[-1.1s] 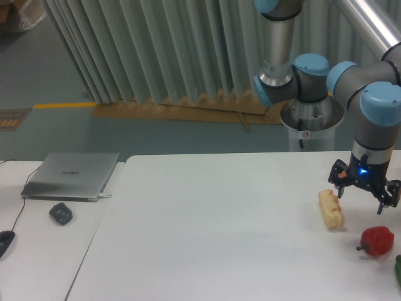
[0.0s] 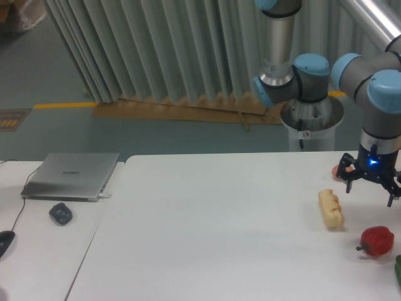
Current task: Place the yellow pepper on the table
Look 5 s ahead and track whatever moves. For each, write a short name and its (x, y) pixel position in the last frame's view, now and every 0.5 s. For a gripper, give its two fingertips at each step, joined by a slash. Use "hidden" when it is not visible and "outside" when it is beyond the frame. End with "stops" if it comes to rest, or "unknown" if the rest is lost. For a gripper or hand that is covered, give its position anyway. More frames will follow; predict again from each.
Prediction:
gripper: (398, 199)/(359, 188) (398, 199)/(359, 188) (400, 198)/(361, 187) outside outside outside outside outside outside outside outside

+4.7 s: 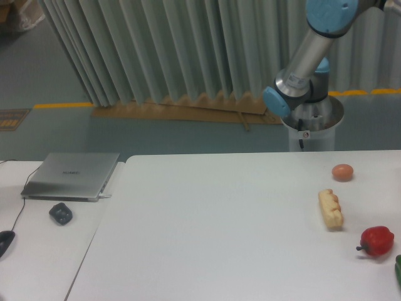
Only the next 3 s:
gripper: outside outside (396, 199)/(377, 192) outside/(385, 188) outside/(386, 184) outside/(395, 182) outside/(379, 152)

